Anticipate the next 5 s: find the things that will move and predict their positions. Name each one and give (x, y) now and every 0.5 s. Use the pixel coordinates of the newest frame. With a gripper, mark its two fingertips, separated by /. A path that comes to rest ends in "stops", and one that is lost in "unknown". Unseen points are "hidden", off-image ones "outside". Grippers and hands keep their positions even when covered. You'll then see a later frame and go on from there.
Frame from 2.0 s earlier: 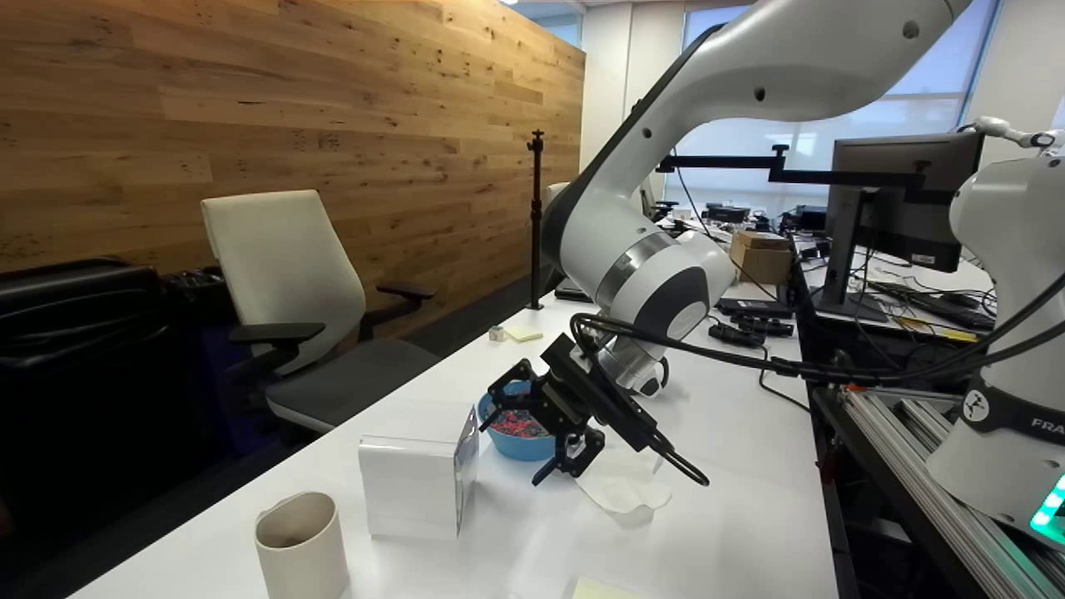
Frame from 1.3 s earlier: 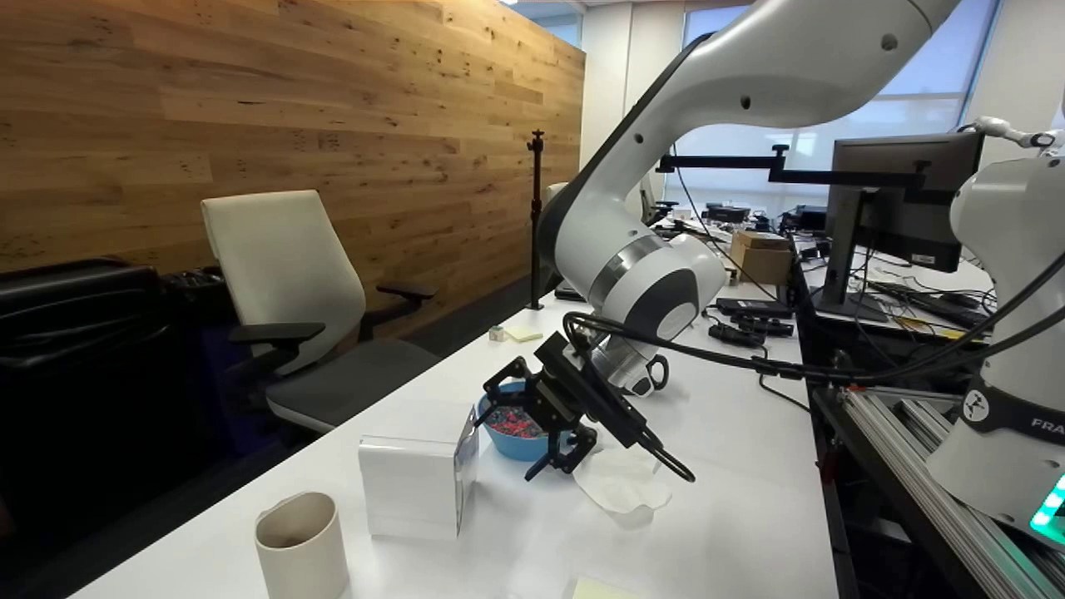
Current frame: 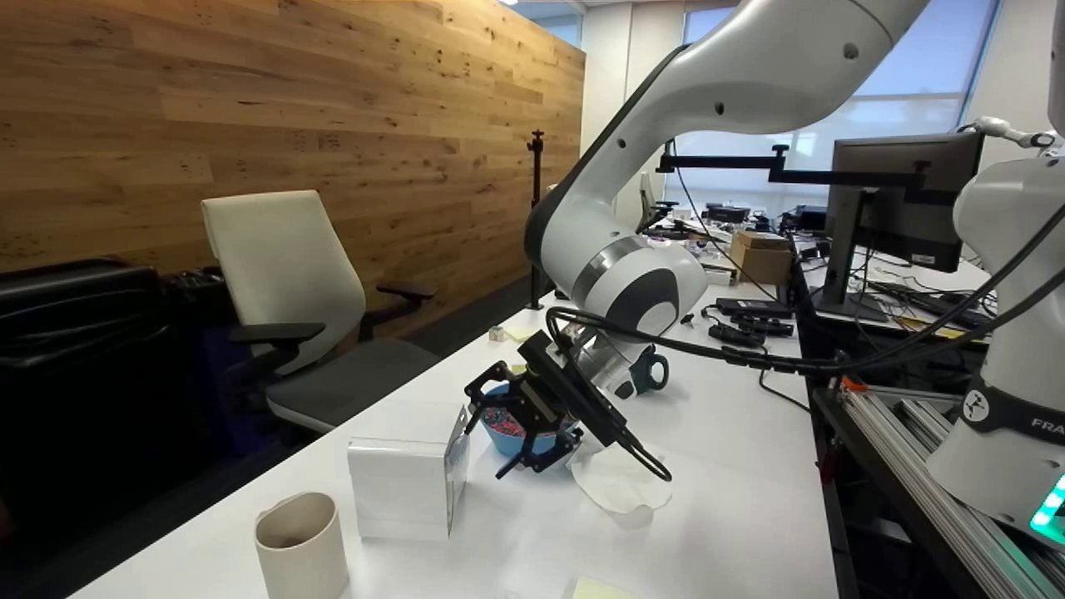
white cardboard box: (409, 471) (408, 471) (408, 471) (406, 471) (403, 471) (403, 471) (403, 471) (403, 471) (400, 471) (389, 473) (387, 473)
gripper: (499, 474)/(465, 436) (492, 481)/(483, 471) (496, 489)/(474, 466) (503, 489)/(459, 439) (509, 484)/(463, 433) (506, 486)/(460, 434) (499, 480)/(454, 427) (501, 474)/(457, 422) (502, 481)/(460, 430) (487, 479)/(449, 432) (463, 462)/(447, 442)

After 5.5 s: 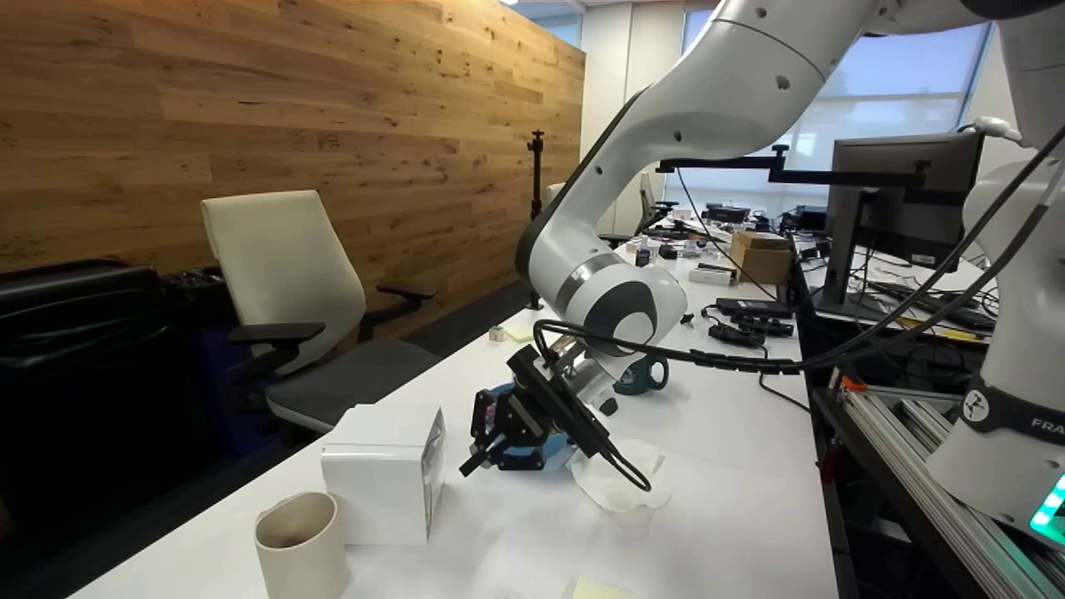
gripper: (466, 472)/(465, 471) (473, 489)/(459, 472) (479, 489)/(442, 444) (480, 473)/(439, 420) (481, 474)/(438, 421) (481, 470)/(438, 420) (477, 476)/(432, 424) (483, 477)/(437, 429) (492, 465)/(447, 422) stops

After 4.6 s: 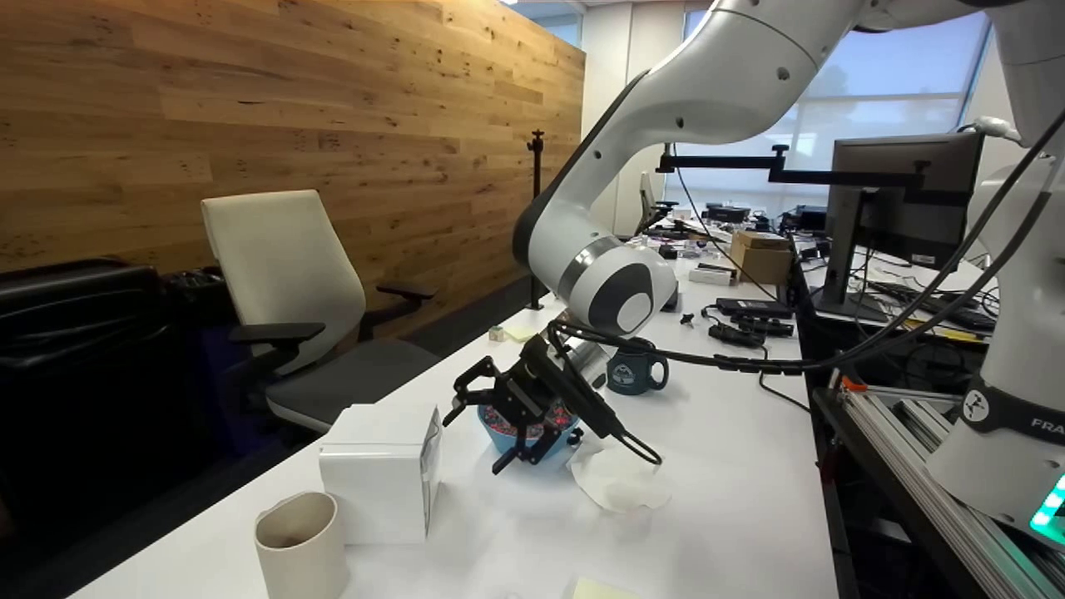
gripper: (494, 469)/(448, 426) (491, 470)/(445, 427) (488, 483)/(440, 440) (479, 484)/(440, 451) (480, 491)/(449, 465) (480, 476)/(431, 432) (477, 475)/(428, 429) (468, 472)/(420, 425) (460, 461)/(414, 415) (459, 461)/(414, 415) (470, 462)/(425, 416)

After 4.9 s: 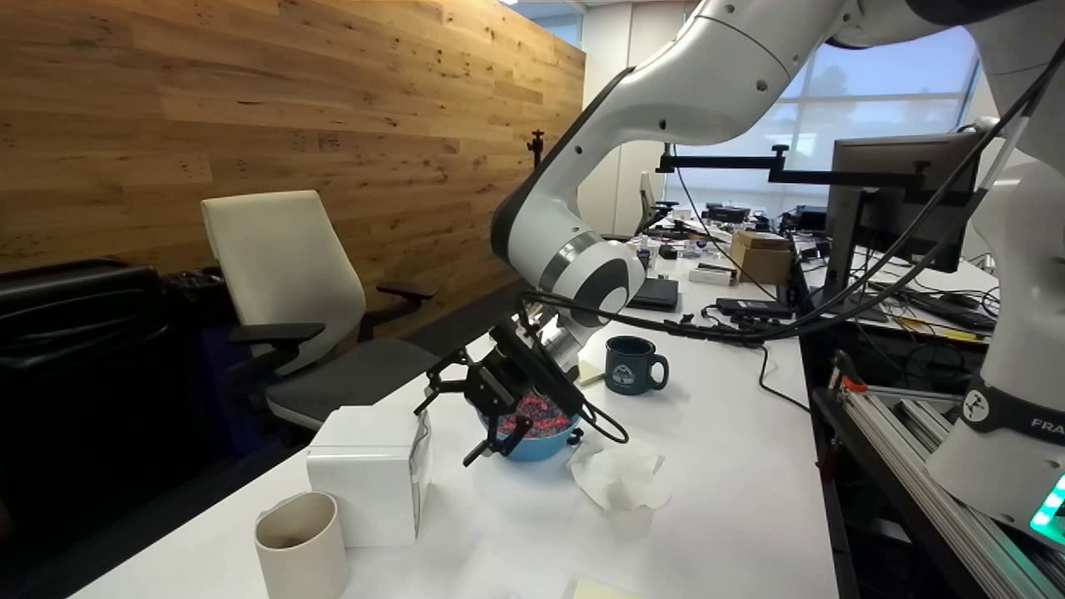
gripper: (465, 462)/(420, 416) (481, 469)/(433, 419) (486, 472)/(435, 415) (488, 474)/(436, 415) (490, 470)/(438, 413) (497, 452)/(449, 401) (504, 440)/(459, 394) stops

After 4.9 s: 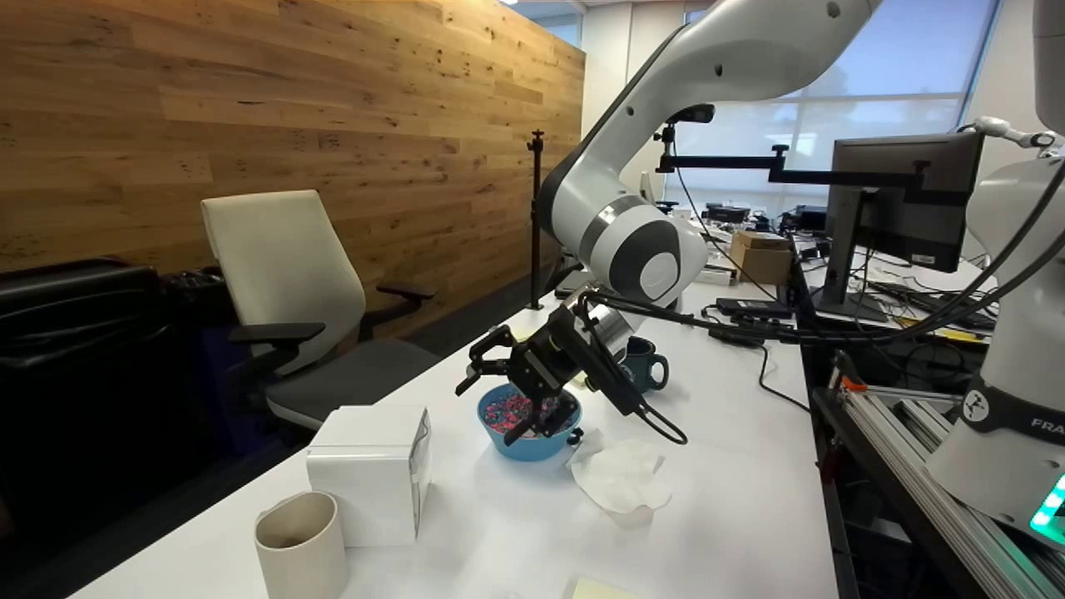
gripper: (506, 440)/(460, 395) (506, 440)/(460, 395) (506, 440)/(460, 395) (506, 440)/(460, 395) (515, 451)/(469, 407) (523, 481)/(473, 439) (491, 507)/(435, 460) (433, 502)/(374, 451) (434, 502)/(375, 451) (428, 467)/(375, 416) (439, 429)/(393, 382)

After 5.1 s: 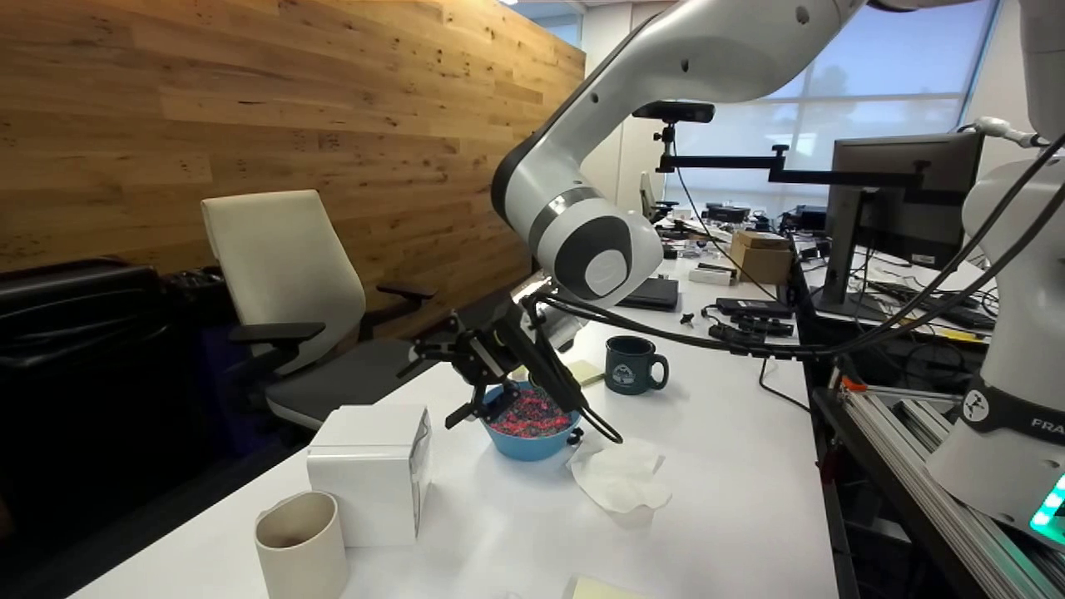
gripper: (447, 423)/(402, 378) (481, 419)/(438, 379) (502, 431)/(459, 394) (514, 453)/(469, 419) (505, 481)/(456, 447) (461, 490)/(409, 451) (444, 458)/(395, 416) (454, 450)/(407, 409) (459, 451)/(412, 411) (464, 458)/(417, 421) (466, 462)/(419, 425)

